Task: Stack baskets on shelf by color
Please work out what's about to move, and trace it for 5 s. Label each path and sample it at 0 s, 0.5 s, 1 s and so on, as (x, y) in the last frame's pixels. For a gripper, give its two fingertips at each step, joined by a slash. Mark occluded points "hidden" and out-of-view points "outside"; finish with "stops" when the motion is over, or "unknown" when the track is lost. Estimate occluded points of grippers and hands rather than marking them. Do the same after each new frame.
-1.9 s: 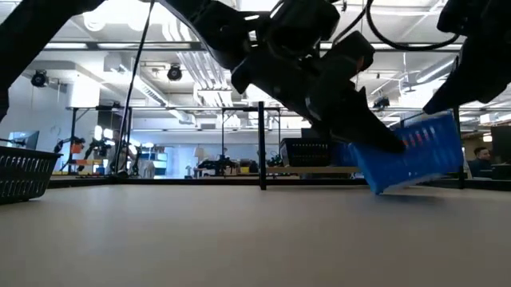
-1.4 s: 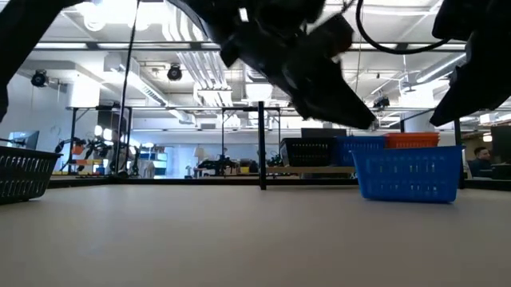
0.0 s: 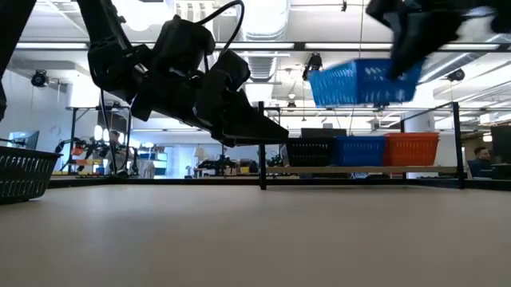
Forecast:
blue plastic basket: (364, 82) (359, 104) (354, 126) (354, 140) (356, 147) stops
black plastic basket: (16, 175) (16, 175) (16, 175) (16, 175) (16, 175) (16, 175) (16, 175) (51, 169) (138, 154) (216, 160) (291, 171)
robot's left gripper: (288, 118)/(288, 113) (288, 118)/(288, 112) (288, 118)/(288, 112) (288, 118)/(288, 112) (276, 114)/(277, 110) (198, 99)/(191, 96) (5, 86)/outside outside (84, 122)/(82, 122) (305, 81)/(305, 81) (348, 99)/(347, 96)
robot's right gripper: (390, 73)/(390, 73) (362, 109)/(362, 109) (361, 132)/(361, 132) (357, 124)/(355, 122) (336, 103)/(334, 110) (352, 121)/(354, 122) (332, 149)/(336, 146) (350, 140)/(351, 139) (376, 108)/(376, 108) (413, 102)/(413, 103) (411, 104)/(411, 105)

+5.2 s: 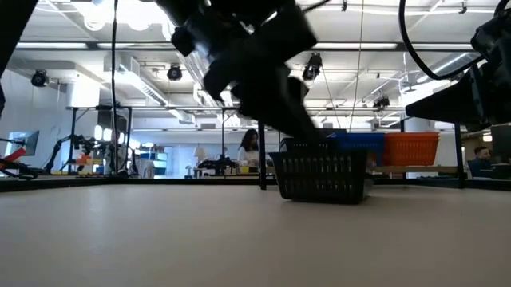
black plastic basket: (322, 175) (322, 143) (321, 111) (321, 79) (311, 111) (306, 129) (307, 133) (307, 138) (307, 143) (307, 147) (307, 148)
robot's left gripper: (326, 108)/(318, 105) (326, 126)/(319, 128) (319, 55)/(319, 55) (317, 54)/(317, 54) (304, 104)/(304, 104) (304, 112)/(304, 112) (305, 112)/(305, 112) (306, 108)/(308, 110) (311, 105)/(314, 108) (313, 114)/(315, 117) (321, 105)/(322, 106)

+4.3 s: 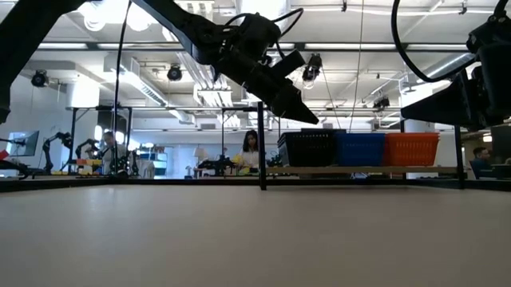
black plastic basket: (307, 147) (307, 147) (306, 148) (306, 149) (305, 150) (305, 150) (305, 150) (305, 150) (305, 150) (301, 149) (297, 149)
robot's left gripper: (311, 107)/(314, 110) (317, 117)/(319, 119) (321, 113)/(321, 114) (317, 126)/(318, 126) (316, 112)/(319, 114) (309, 123)/(313, 127) (306, 56)/(309, 57) (221, 99)/(225, 100) (191, 130)/(196, 128) (192, 138)/(196, 137) (191, 143)/(196, 142)
robot's right gripper: (406, 107)/(406, 108) (404, 107)/(405, 108) (404, 109)/(405, 110) (405, 110)/(405, 111) (405, 111)/(406, 112) (405, 110)/(405, 112) (405, 111)/(405, 112) (324, 111)/(324, 111) (295, 124)/(295, 124) (283, 157)/(283, 157) (284, 134)/(284, 134)

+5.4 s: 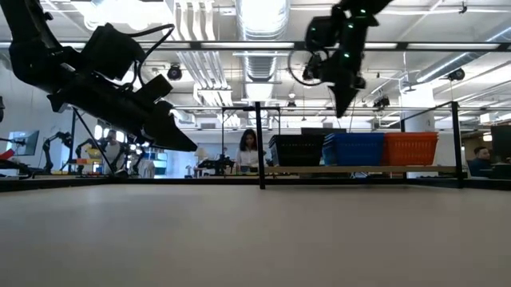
robot's left gripper: (192, 144)/(196, 142) (193, 140)/(198, 138) (194, 139)/(198, 138) (195, 137)/(199, 135) stops
robot's right gripper: (336, 119)/(336, 119) (350, 145)/(350, 145) (341, 145)/(341, 145) (330, 141)/(330, 141) (377, 129)/(377, 129) (366, 132)/(366, 132) (338, 147)/(338, 147) (325, 149)/(325, 149) (333, 125)/(333, 125) (349, 113)/(350, 115) (344, 141)/(343, 141)

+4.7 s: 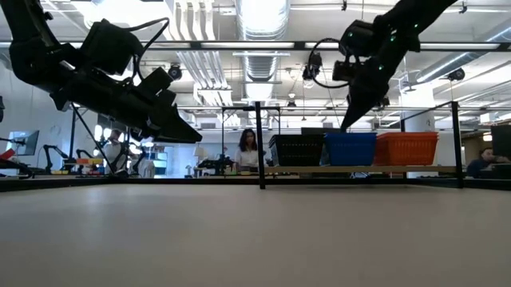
robot's right gripper: (344, 127)/(343, 128) (346, 141)/(345, 141) (348, 140)/(348, 140) (349, 140)/(348, 139) (357, 112)/(358, 110) (392, 128)/(392, 128) (375, 150)/(375, 150) (377, 130)/(377, 130) (397, 142)/(397, 142) (397, 133)/(397, 133) (398, 134)/(398, 134)

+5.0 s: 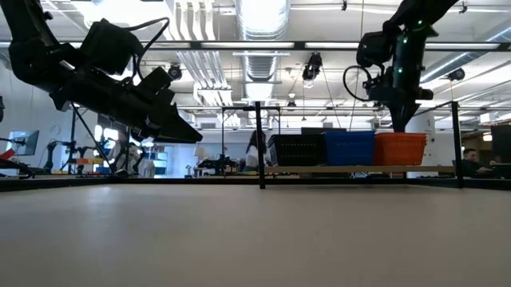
robot's right gripper: (398, 134)/(398, 134) (403, 136)/(403, 136) (367, 126)/(367, 126) (343, 116)/(344, 117) (345, 123)/(343, 123) (346, 136)/(345, 136) (346, 136)/(346, 136) (349, 137)/(348, 136) (353, 123)/(351, 121) (384, 128)/(385, 128) (392, 137)/(392, 137)

